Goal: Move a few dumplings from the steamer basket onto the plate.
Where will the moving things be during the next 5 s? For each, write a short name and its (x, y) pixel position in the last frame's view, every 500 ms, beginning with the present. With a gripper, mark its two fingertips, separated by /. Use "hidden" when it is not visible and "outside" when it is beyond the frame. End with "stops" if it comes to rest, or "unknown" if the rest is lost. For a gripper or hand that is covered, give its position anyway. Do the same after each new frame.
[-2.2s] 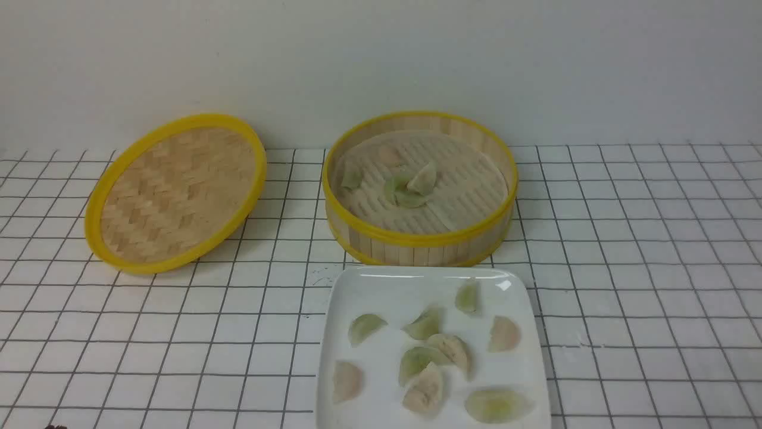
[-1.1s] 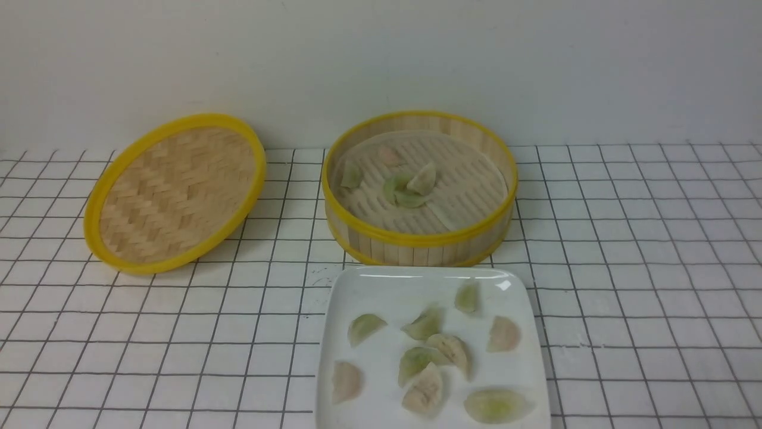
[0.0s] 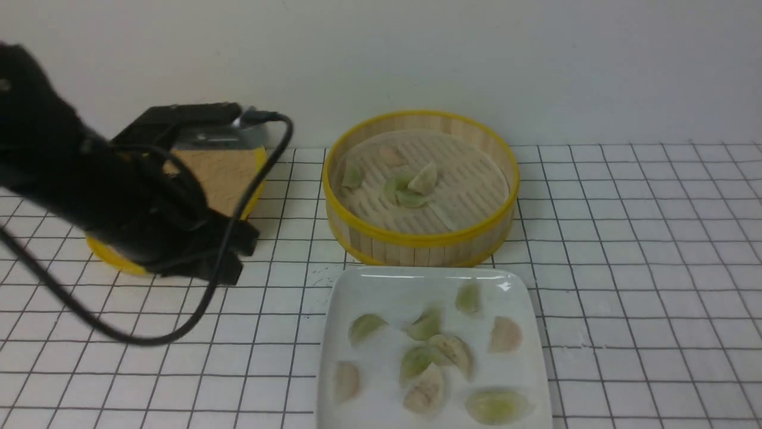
green dumpling: (396, 187) (396, 187) (396, 187) (395, 184) (392, 176) hidden (375, 393) (369, 378) stops
robot's left gripper: (236, 276)/(236, 276) (351, 171)/(351, 171) (387, 161)/(405, 168) (392, 188)/(411, 194) (389, 144)/(401, 148) (387, 258)/(402, 264) (376, 363)/(409, 391) (333, 261)/(335, 262) (224, 265)/(224, 265) (161, 259)/(161, 259) (158, 258)/(158, 258)
robot's right gripper: outside outside (744, 335)/(744, 335) (745, 333)/(745, 333) (744, 334)/(745, 334) (744, 337)/(745, 337) (717, 282)/(717, 282) (561, 121)/(562, 121) (427, 172)/(452, 163) (414, 202)/(433, 195) (423, 171)/(431, 168)

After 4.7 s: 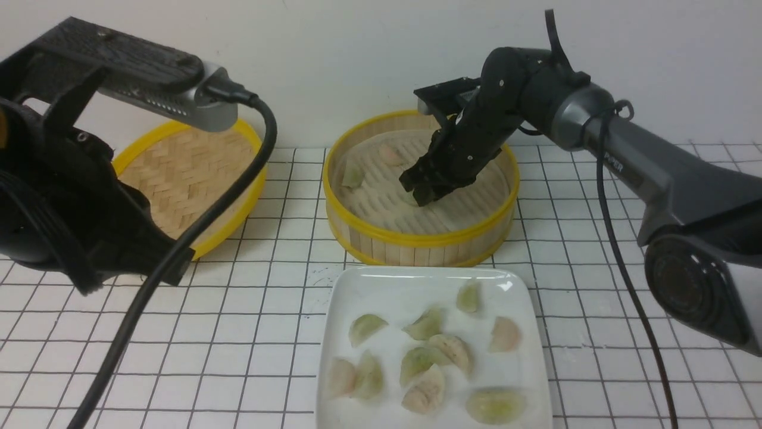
green dumpling: (416, 197) hidden hidden (461, 327) stops
pale cream dumpling: hidden hidden (427, 181) (427, 181) (427, 181) hidden (441, 86) (458, 156) (487, 273) (510, 366) (510, 366)
robot's left gripper: (160, 259)/(160, 259) (150, 254)/(150, 254) (150, 250)/(150, 250) (155, 239)/(155, 239) (146, 252)/(146, 252) (146, 252)/(146, 252) (146, 252)/(146, 252) (147, 252)/(147, 252) (153, 254)/(153, 254) (164, 251)/(164, 251) (183, 217)/(183, 217)
robot's right gripper: (420, 200)/(429, 196) (434, 142)/(444, 138) (464, 282)/(475, 279) (439, 225)/(476, 213) (422, 169)/(453, 154) (414, 188)/(427, 181) (436, 149)/(450, 143) (513, 166)/(532, 160) (496, 346)/(525, 336) (583, 254)/(587, 253) outside

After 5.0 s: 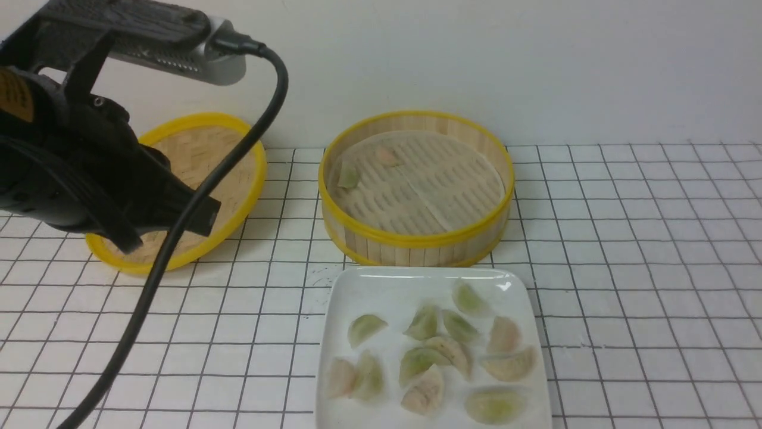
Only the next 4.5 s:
robot's left gripper: (183, 217)/(183, 217) (154, 173)/(154, 173) (4, 260)/(4, 260) (8, 308)/(8, 308) outside outside stops

